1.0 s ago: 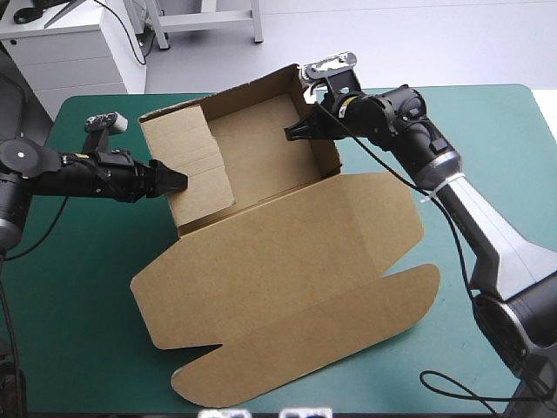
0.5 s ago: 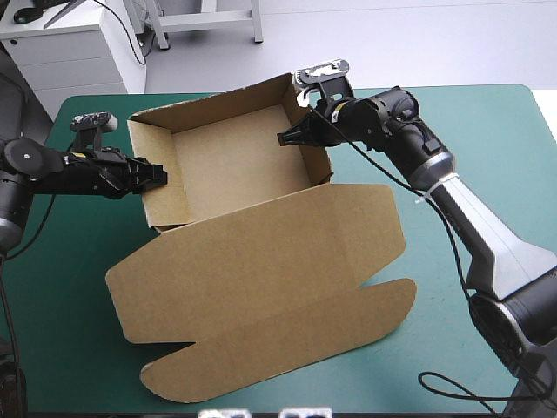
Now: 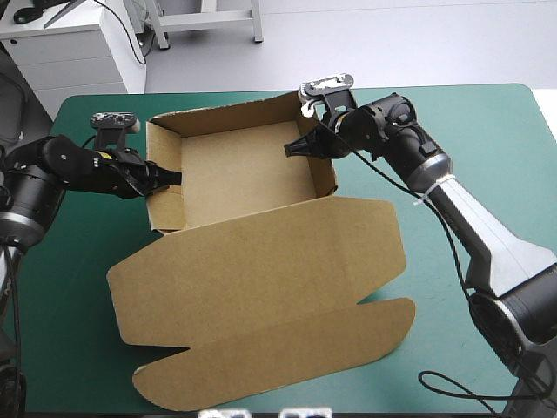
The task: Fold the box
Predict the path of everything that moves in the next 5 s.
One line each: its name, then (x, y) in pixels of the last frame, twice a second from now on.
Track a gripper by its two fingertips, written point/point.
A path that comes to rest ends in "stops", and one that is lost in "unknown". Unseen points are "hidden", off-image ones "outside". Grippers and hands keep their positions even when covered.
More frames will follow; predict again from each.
brown cardboard box: (257, 253) (277, 282) (286, 296) (285, 298) (285, 299) (285, 299) (285, 299) (283, 299) (289, 301) (362, 272) (433, 264)
left gripper: (174, 178)/(169, 185) (205, 205)/(198, 210) (219, 218)/(213, 222) (224, 225)/(211, 224) (229, 195)/(211, 191) (166, 166)/(173, 188) (132, 254)/(145, 299) (131, 337)/(141, 390) (135, 353)/(145, 405) stops
right gripper: (312, 152)/(319, 152) (339, 192)/(347, 191) (350, 213)/(358, 212) (345, 210)/(362, 207) (337, 197)/(362, 193) (341, 191)/(366, 188) (339, 198)/(364, 195) (343, 211)/(358, 208) (349, 212)/(357, 210) (422, 181)/(430, 179) outside

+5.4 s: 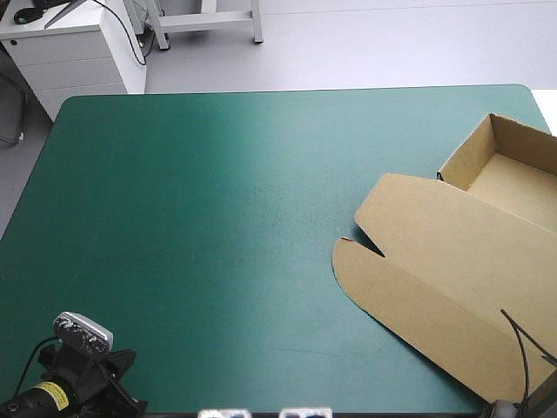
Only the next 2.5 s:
left gripper: (135, 353)/(145, 405) (135, 353)/(145, 405) (134, 352)/(145, 405) (121, 343)/(137, 396) (122, 340)/(138, 394) (132, 329)/(145, 386)
right gripper: outside outside outside outside (472, 274)/(509, 256) (449, 380)/(481, 351)

